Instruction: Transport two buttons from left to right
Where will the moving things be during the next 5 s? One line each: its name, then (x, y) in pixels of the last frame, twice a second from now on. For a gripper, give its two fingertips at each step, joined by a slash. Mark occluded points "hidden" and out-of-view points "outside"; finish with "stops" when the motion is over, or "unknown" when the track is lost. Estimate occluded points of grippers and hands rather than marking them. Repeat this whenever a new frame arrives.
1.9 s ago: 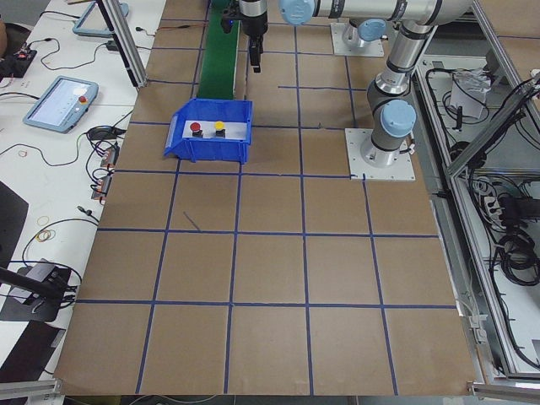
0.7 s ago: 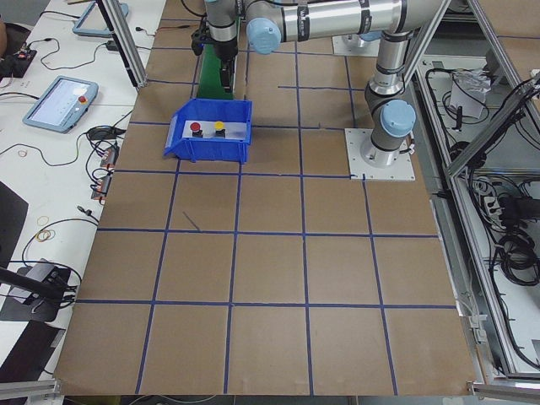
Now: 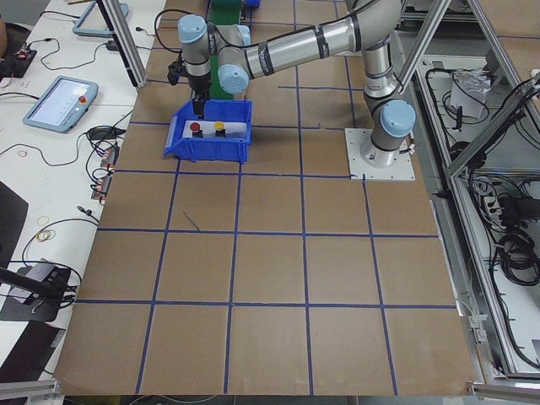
red push button: (197, 130) (197, 130) (197, 130) (197, 130) (197, 130) (196, 129) (195, 124) (194, 120) (199, 105) (205, 88) (209, 78)
robot's left gripper: (202, 119)/(207, 101) (192, 129)/(198, 112) (191, 133)/(196, 116) (189, 134)/(195, 117) (191, 136)/(196, 119) (192, 136)/(197, 120) (192, 129)/(194, 121) (192, 109)/(194, 101) (206, 64)/(207, 56) (209, 68)/(209, 61) (205, 80)/(205, 72)

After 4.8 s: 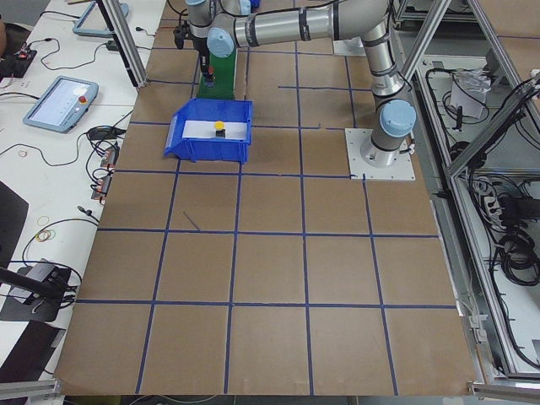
robot's left gripper: (206, 78)/(206, 70) (204, 81)/(204, 74) (205, 83)/(205, 75) (205, 84)/(205, 77) (206, 86)/(207, 79) (205, 87)/(205, 71) (196, 79)/(198, 62) (194, 102)/(196, 84) (205, 120)/(207, 102) (211, 127)/(213, 110) (214, 130)/(216, 112)

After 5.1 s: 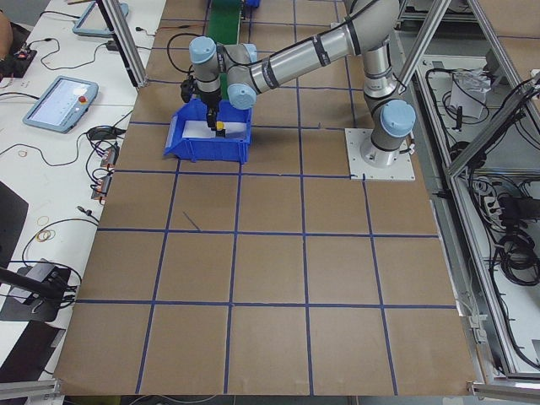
yellow push button: (220, 129) (220, 129) (220, 129) (220, 129) (220, 129) (218, 126) (217, 117) (219, 91) (220, 77) (217, 78) (213, 81)
robot's left gripper: (215, 130)/(217, 113) (216, 131)/(218, 114) (217, 133)/(220, 116) (218, 138)/(221, 120) (217, 137)/(219, 120) (217, 134)/(218, 124) (213, 121)/(213, 113) (217, 94)/(217, 86) (218, 76)/(218, 69) (214, 77)/(215, 71) (209, 83)/(210, 77)

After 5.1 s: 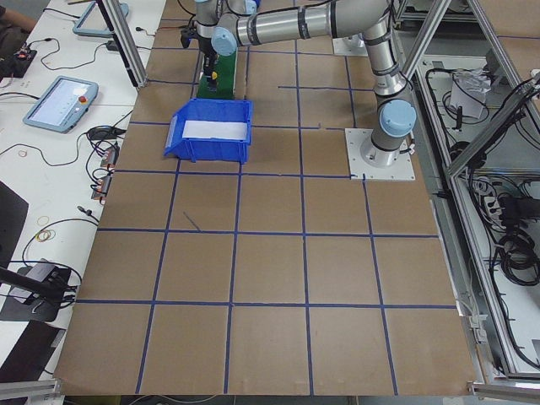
yellow push button: (213, 82) (211, 84) (210, 84) (211, 83) (211, 82) (211, 80) (212, 78) (212, 75) (212, 73) stops
robot's left gripper: (208, 84)/(209, 78) (207, 86)/(208, 80) (205, 83)/(207, 70) (209, 73)/(212, 59) (230, 79)/(233, 64) (244, 72)/(246, 57) stops

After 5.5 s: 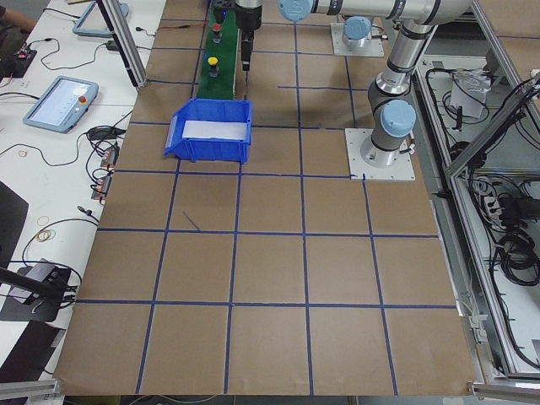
red push button: (217, 33) (217, 32) (217, 31) (218, 29) (218, 27) (218, 25) (218, 24) (218, 22) (218, 20) stops
yellow push button: (213, 67) (213, 65) (214, 63) (214, 61) (214, 59) (214, 56) (215, 55) (215, 53) (215, 51) stops

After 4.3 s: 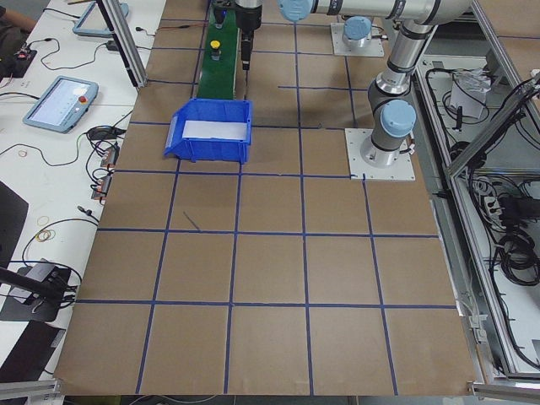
yellow push button: (215, 50) (216, 48) (216, 46) (217, 44) (217, 42) (217, 40) (217, 38) (217, 36) (218, 35) stops
robot's right gripper: outside outside outside (231, 1)/outside (231, 2)/(214, 1) (230, 3)/(213, 2) (230, 5)/(213, 4) (228, 8)/(211, 6) (227, 11)/(210, 10) (228, 10)/(212, 8) (226, 8)/(217, 8)

